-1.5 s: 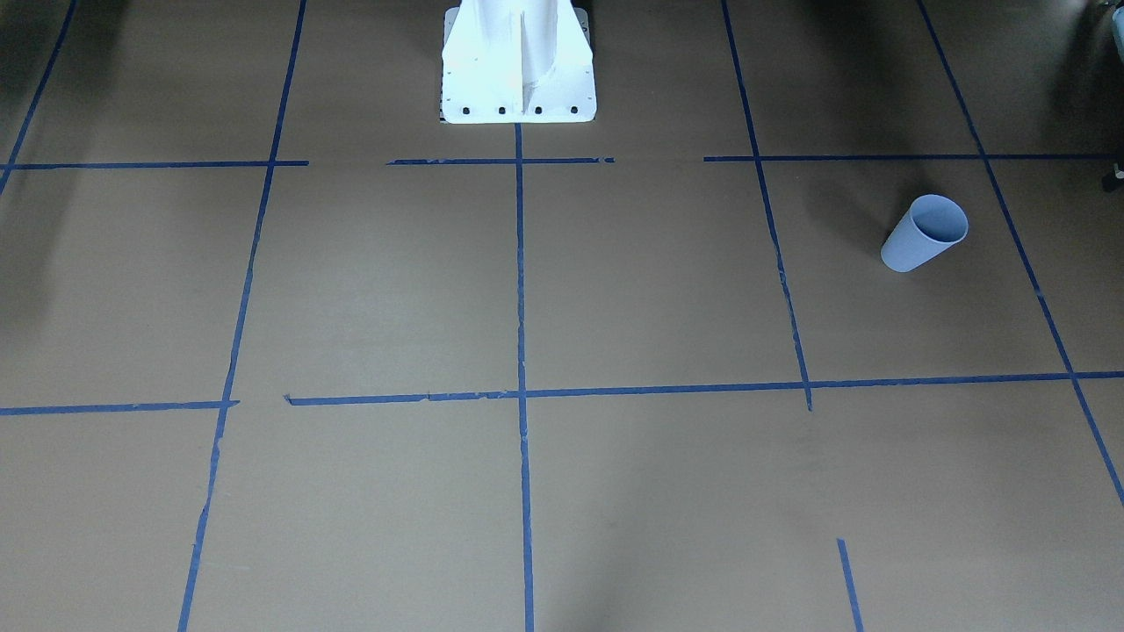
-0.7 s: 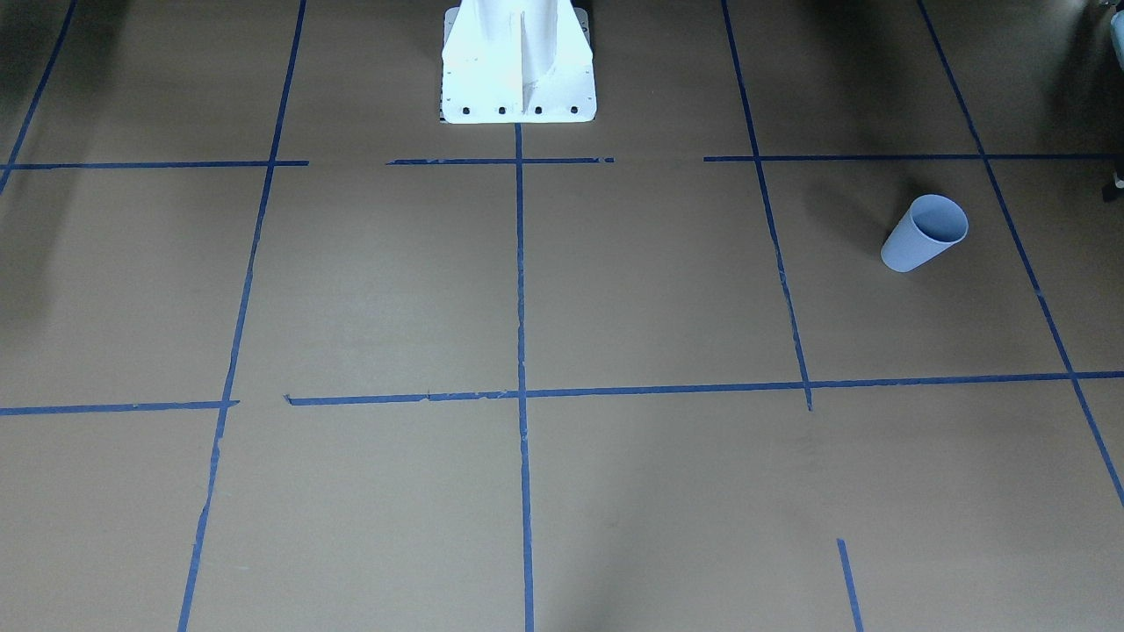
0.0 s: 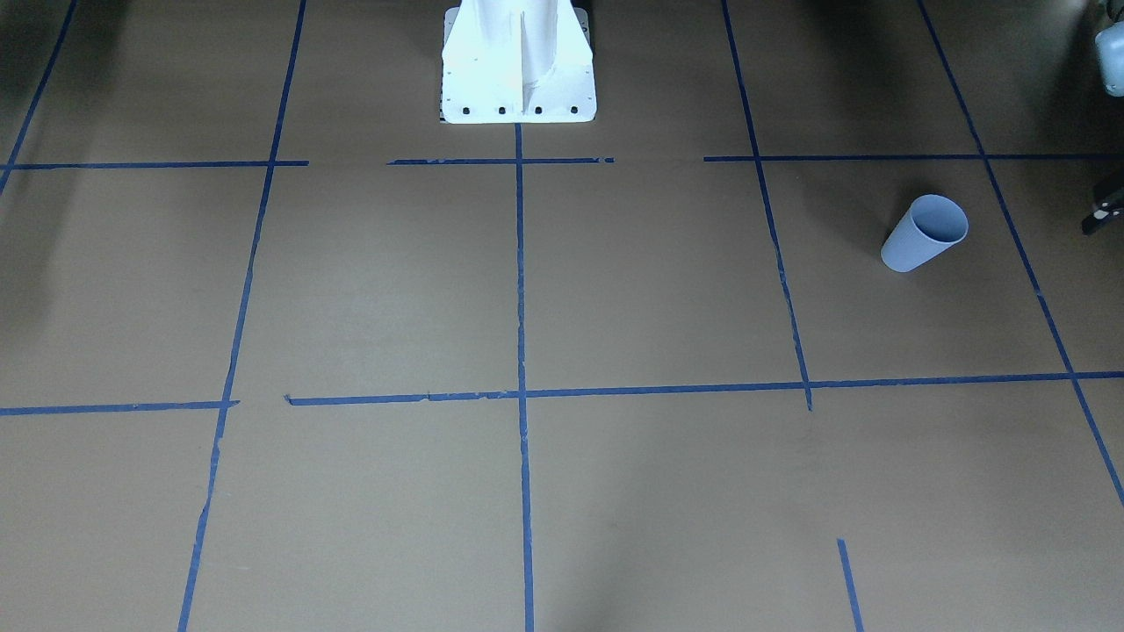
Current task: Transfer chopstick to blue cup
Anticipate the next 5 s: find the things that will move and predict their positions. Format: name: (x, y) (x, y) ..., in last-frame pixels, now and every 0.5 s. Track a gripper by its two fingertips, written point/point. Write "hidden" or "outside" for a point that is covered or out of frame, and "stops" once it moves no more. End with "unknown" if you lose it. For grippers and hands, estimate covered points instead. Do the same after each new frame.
blue cup: (924, 233) (924, 233) (924, 233) (921, 235) (916, 238) (909, 241) (752, 249) (596, 258) (520, 261) stops
robot's left gripper: outside/(1092, 229) (1058, 245)/(997, 232) (1006, 232)/(950, 222) (985, 234)/(930, 227) (957, 240)/(941, 238) (935, 245)/(933, 245) (823, 251)/(821, 250) (605, 246)/(602, 246) (543, 259)/(540, 259) (549, 260)/(547, 260) (569, 257)/(537, 257)

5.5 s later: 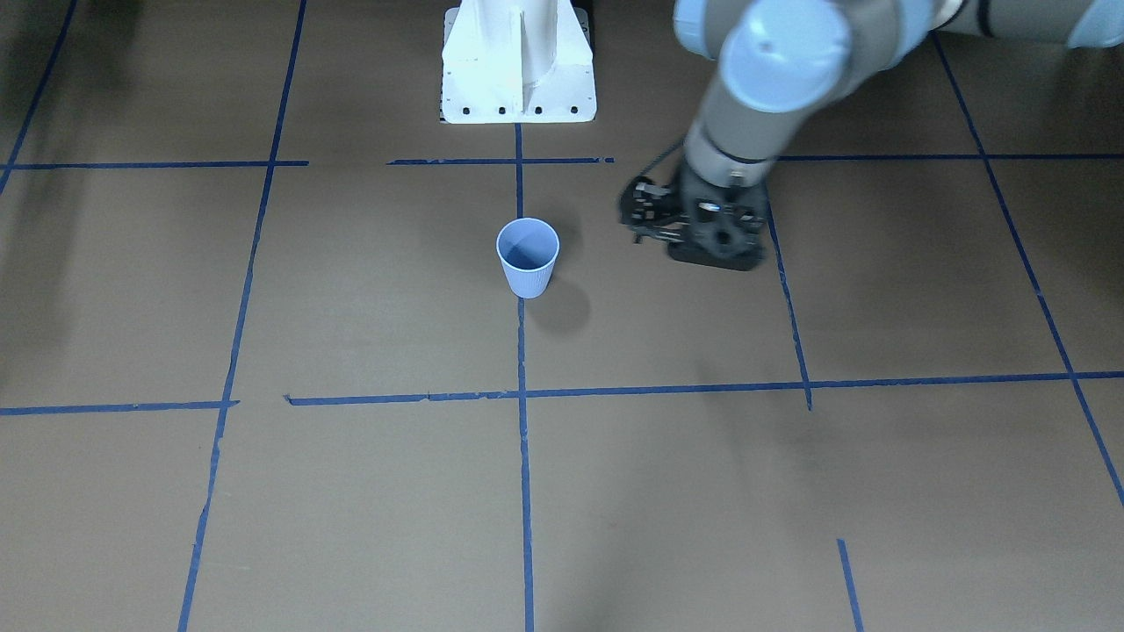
robot's left gripper: (707, 249)/(637, 237) (968, 281)/(892, 262) outside/(1098, 209) outside outside stops

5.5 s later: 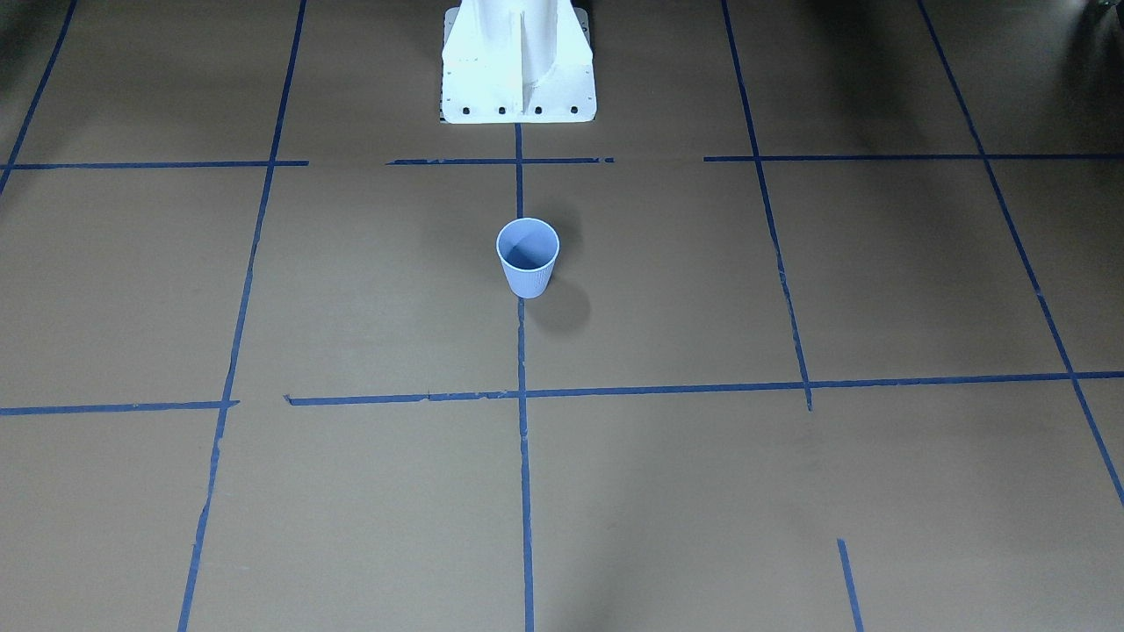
pink chopstick: hidden hidden hidden hidden (263, 237) (322, 238) (391, 240) (461, 242) (486, 251) (500, 262) (504, 261)
robot's right gripper: outside outside outside outside (223, 265)/(216, 265) (401, 237)/(394, 235) (451, 248)/(445, 245) (455, 259)/(449, 256) (477, 268)/(471, 265) (487, 275)/(481, 272) (510, 278)/(463, 258)

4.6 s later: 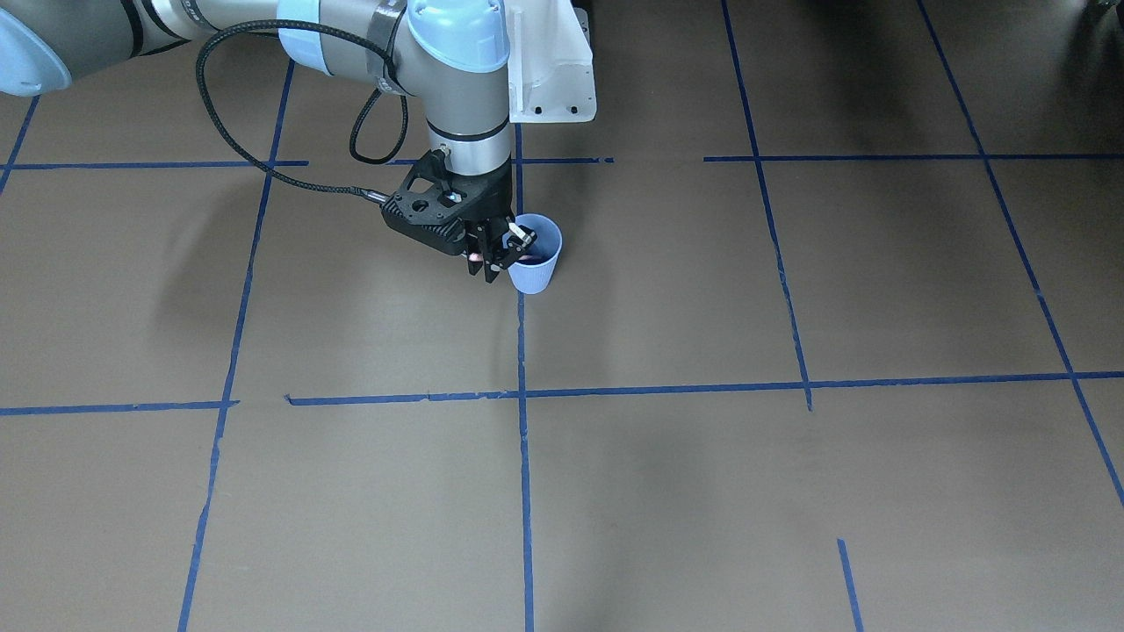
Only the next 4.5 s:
robot's right gripper: (488, 276)/(481, 272) (513, 278)/(459, 255) (475, 289)/(407, 269) (320, 328)/(243, 320) (100, 343)/(14, 352) outside outside stops

